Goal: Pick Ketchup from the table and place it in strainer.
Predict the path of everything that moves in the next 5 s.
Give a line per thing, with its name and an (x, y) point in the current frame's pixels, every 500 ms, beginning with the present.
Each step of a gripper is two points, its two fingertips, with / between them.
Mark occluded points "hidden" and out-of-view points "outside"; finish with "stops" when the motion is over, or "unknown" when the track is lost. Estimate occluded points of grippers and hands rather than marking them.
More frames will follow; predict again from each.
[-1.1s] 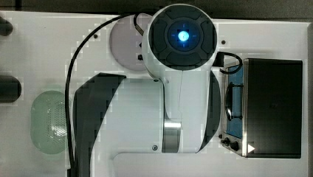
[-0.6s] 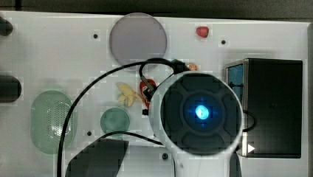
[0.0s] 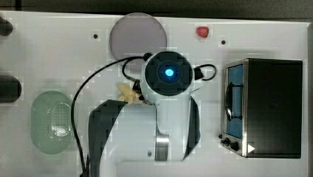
red ketchup bottle: (151, 100) (151, 100) hidden (151, 100) (151, 100) (151, 99) (146, 98) (116, 100) (74, 118) (61, 121) (54, 120)
gripper: (172, 102)/(145, 92) (168, 101)/(144, 102) (166, 95)/(144, 100) (163, 103)/(143, 107) (161, 103)/(146, 106) (161, 102)/(147, 105) (160, 100)/(144, 104) (125, 101)/(107, 104) (81, 120)/(63, 122) (59, 126)/(41, 126) (61, 125)/(41, 123)

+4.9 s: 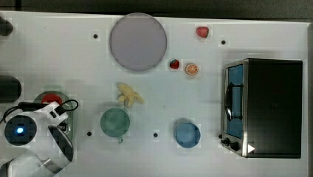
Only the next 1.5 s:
gripper: (59, 125)/(41, 124) (65, 123)/(41, 120) (75, 120)/(49, 114) (97, 99)/(68, 83)

